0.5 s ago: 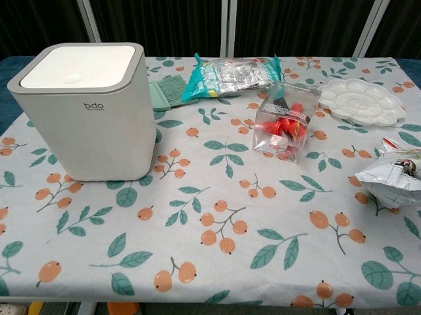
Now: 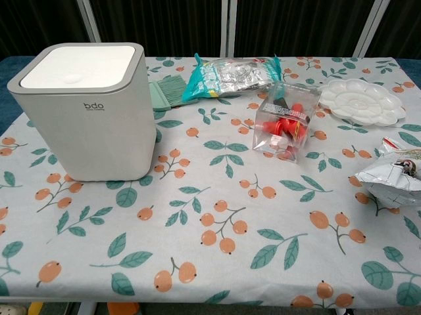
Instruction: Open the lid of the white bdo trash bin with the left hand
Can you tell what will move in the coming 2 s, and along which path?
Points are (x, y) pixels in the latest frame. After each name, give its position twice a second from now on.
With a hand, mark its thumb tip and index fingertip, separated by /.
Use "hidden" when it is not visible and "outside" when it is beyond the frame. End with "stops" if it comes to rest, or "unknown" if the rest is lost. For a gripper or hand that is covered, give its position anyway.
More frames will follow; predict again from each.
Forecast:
white trash bin lid: (80, 66) (80, 66) (80, 66) (84, 68) (89, 31)
black robot hand: outside outside (30, 136)/(90, 58) (47, 152)/(103, 80) outside

